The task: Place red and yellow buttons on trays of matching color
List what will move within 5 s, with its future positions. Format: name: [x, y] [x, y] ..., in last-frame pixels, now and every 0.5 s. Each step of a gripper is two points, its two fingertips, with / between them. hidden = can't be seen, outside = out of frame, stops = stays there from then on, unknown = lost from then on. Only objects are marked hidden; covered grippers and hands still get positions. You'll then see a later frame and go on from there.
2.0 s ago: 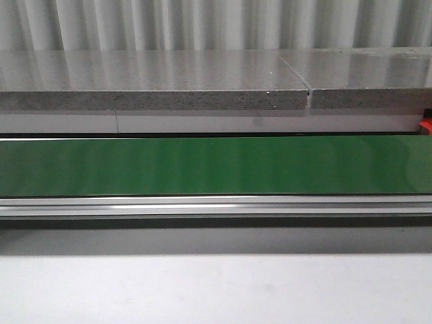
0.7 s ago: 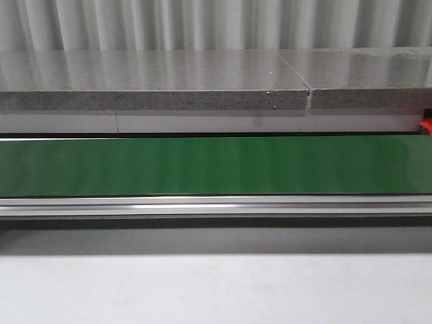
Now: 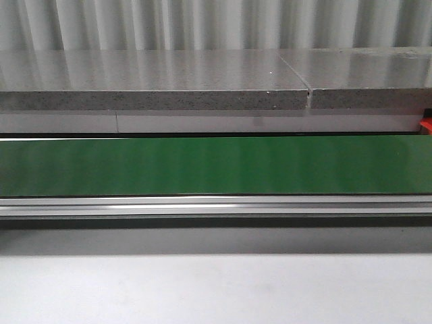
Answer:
red mushroom push button: hidden hidden hidden [1, 147] [10, 140] [26, 138] [45, 138] [67, 138] [89, 137] [113, 136] [133, 136]

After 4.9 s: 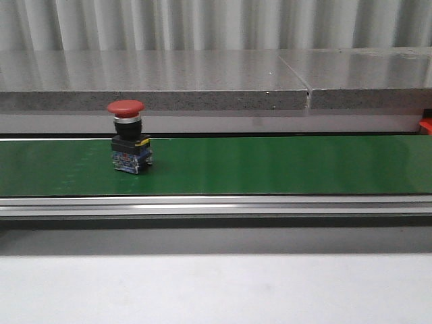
red mushroom push button: [130, 136] [149, 136] [170, 136] [192, 136] [213, 136] [236, 136] [259, 136] [282, 135] [306, 135] [327, 135] [350, 134]
yellow mushroom push button: hidden hidden hidden hidden hidden hidden [0, 150] [7, 146] [21, 140] [41, 139] [63, 139]

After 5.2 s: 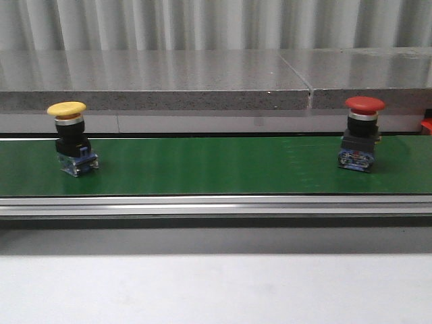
red mushroom push button: [360, 134] [385, 134] [407, 134] hidden hidden hidden hidden hidden hidden hidden hidden
yellow mushroom push button: [73, 139] [96, 138] [117, 138] [140, 138] [162, 138] [184, 138] [210, 138] [233, 137] [256, 137] [279, 137] [303, 136]
black robot gripper: outside [422, 107]/[431, 111] [384, 117]/[428, 108] outside outside outside outside outside outside outside outside

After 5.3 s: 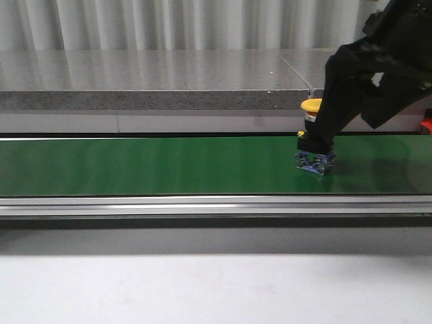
yellow mushroom push button: [317, 136] [334, 136] [344, 136] hidden hidden hidden hidden hidden hidden hidden hidden
black robot gripper: [321, 140]/[371, 126] [321, 144]/[359, 141] [322, 146]/[351, 150] outside outside outside outside outside outside outside outside

